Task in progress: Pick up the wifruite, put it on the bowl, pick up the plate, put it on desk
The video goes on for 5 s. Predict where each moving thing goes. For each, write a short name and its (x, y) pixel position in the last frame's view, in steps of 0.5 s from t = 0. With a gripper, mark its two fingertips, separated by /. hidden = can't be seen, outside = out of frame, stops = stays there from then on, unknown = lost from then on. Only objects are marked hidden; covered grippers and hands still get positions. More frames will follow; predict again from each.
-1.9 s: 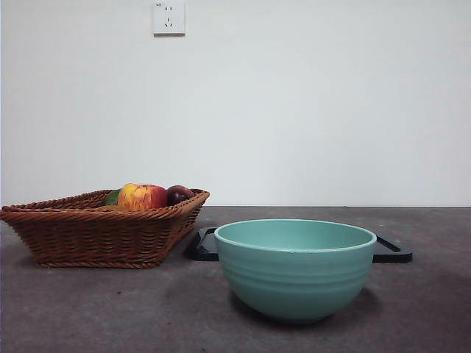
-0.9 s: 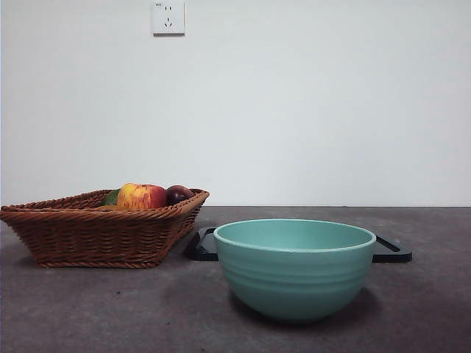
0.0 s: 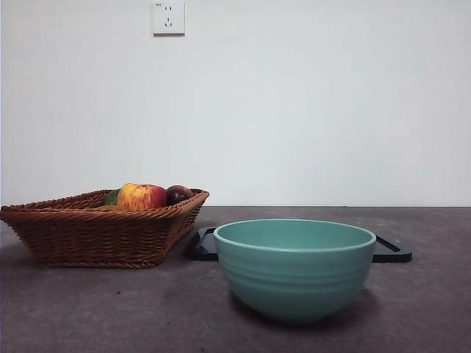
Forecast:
brown kiwifruit: (110, 224) (110, 224) (110, 224) (110, 224) (110, 224) (110, 224) (110, 224) (109, 224) (122, 173) (187, 165) (277, 211)
left gripper: outside outside outside outside outside (58, 119)/(117, 100) (83, 194)/(140, 188) (86, 220)/(132, 216) (104, 169)/(144, 168) (166, 157)/(212, 160) (254, 201)/(306, 207)

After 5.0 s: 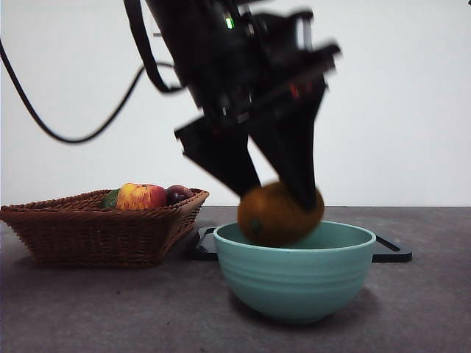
brown kiwifruit: (280, 213) (295, 261) (300, 269) (300, 269) (300, 269) (300, 269) (300, 269) (300, 269) (298, 267) (297, 265) hidden
teal bowl: (295, 270) (295, 270) (295, 270) (295, 270) (295, 270) (295, 270) (295, 270) (295, 270) (293, 268) (289, 247) (279, 190)
left gripper: (258, 203)/(310, 209) (268, 248)/(324, 256) (256, 201)/(322, 195) (182, 40)/(225, 2) (69, 54)/(63, 0) (32, 81)/(4, 21) (29, 83)/(0, 22) (33, 82)/(0, 19) (39, 78)/(0, 15) (43, 76)/(0, 11) (43, 76)/(0, 12)
right gripper: outside outside outside outside outside outside (403, 85)/(450, 138) (356, 176)/(395, 199) (333, 225)/(359, 232) (323, 223)/(337, 224) (310, 172)/(319, 174)

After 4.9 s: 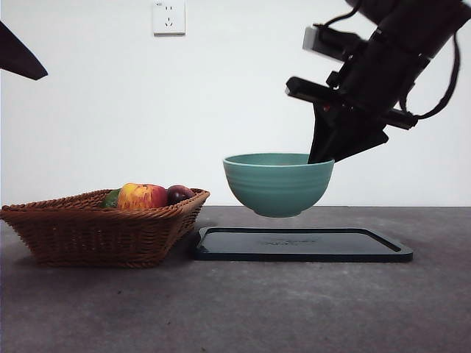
teal bowl: (279, 185) (282, 220) (287, 224) stops
left gripper: (43, 76)/(0, 11) (37, 79)/(0, 16) (37, 79)/(0, 16) (37, 79)/(0, 16) (37, 79)/(0, 16) (38, 79)/(0, 16) (39, 79)/(0, 15) (115, 62)/(112, 0) (193, 101)/(218, 62) (258, 168)/(296, 155) (269, 204)/(306, 205)
right gripper: (310, 166)/(319, 168) (310, 203)/(321, 204) (311, 190)/(331, 190) (346, 100)/(367, 106) (420, 35)/(440, 50) (460, 48)/(470, 66) stops

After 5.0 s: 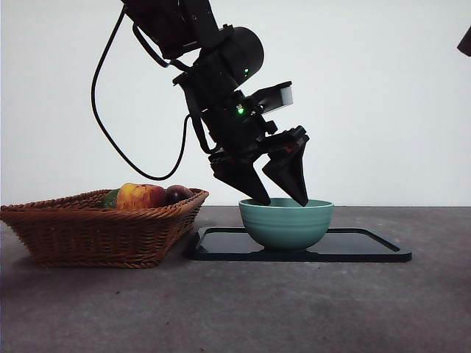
brown kiwifruit: hidden hidden hidden (292, 197) (253, 59) hidden (92, 121) (104, 200) (109, 219) stops
left gripper: (269, 204)/(305, 205) (272, 205)/(309, 205) (280, 217)/(312, 217) (282, 188)/(308, 190) (237, 51)/(269, 44) outside (75, 111)/(114, 108) (89, 189)/(126, 189) (91, 202)/(131, 201) (88, 173)/(135, 165) (78, 89)/(122, 60)

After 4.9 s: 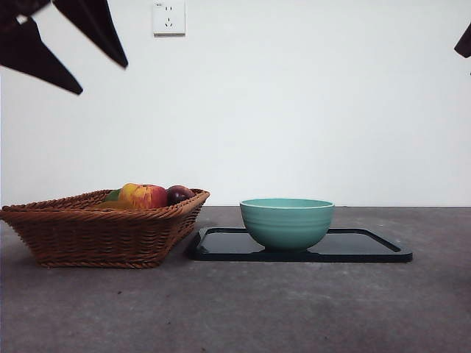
teal bowl: (287, 224) (287, 224) (287, 224) (287, 224) (287, 224) (287, 223) (294, 158) (322, 47) (305, 165) (291, 241) (286, 268)
left gripper: (80, 92)/(125, 66) (65, 75)/(102, 22) (64, 76)/(99, 24) stops
right gripper: (456, 51)/(470, 75) (456, 51)/(470, 75) (436, 46)/(457, 72) (354, 54)/(394, 83) (313, 154)/(349, 166) (313, 210)/(336, 215) (328, 145)/(336, 147) (369, 33)/(380, 38) (344, 140)/(360, 145) (325, 216)/(347, 214) (314, 227)/(350, 225)

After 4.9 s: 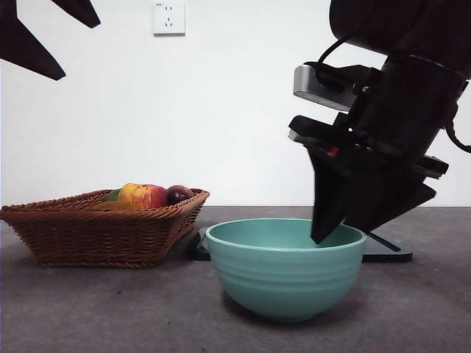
left gripper: (63, 76)/(97, 25) (63, 77)/(97, 25) (62, 77)/(96, 26) (57, 80)/(92, 28) (60, 74)/(87, 34) (68, 60)/(76, 52) (68, 60)/(76, 52) (63, 42)/(69, 36) outside outside outside
right gripper: (315, 241)/(350, 237) (310, 129)/(350, 142) (360, 3)/(391, 53) (382, 1)/(409, 54) (384, 8)/(407, 49) (392, 24)/(397, 32) stops

